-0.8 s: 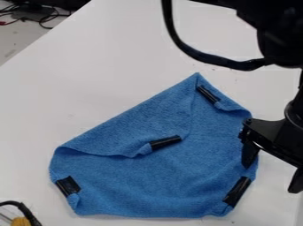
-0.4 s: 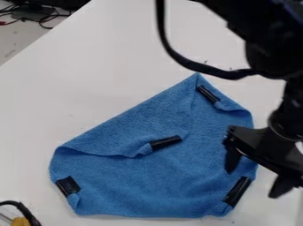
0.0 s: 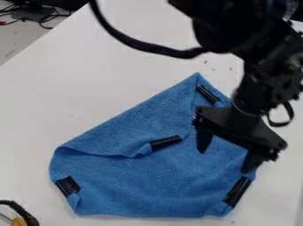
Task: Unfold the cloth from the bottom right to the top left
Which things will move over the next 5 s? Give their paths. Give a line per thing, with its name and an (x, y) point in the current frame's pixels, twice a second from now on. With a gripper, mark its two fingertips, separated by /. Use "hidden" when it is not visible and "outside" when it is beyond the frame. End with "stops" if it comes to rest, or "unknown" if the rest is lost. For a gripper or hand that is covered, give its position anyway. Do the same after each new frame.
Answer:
blue cloth: (163, 159) (163, 159) (163, 159) (162, 159) (161, 158) (159, 156) (156, 153) (152, 150) (148, 145) (145, 139) (141, 134)
black robot gripper: (201, 152)/(245, 173) (160, 143)/(198, 159) (155, 140)/(188, 154) (150, 137)/(178, 149) (154, 139)/(171, 146) (157, 138)/(162, 139) (140, 118)/(146, 119) (124, 98)/(129, 99) (114, 86)/(119, 86) (113, 85)/(118, 86) (103, 83)/(116, 88)

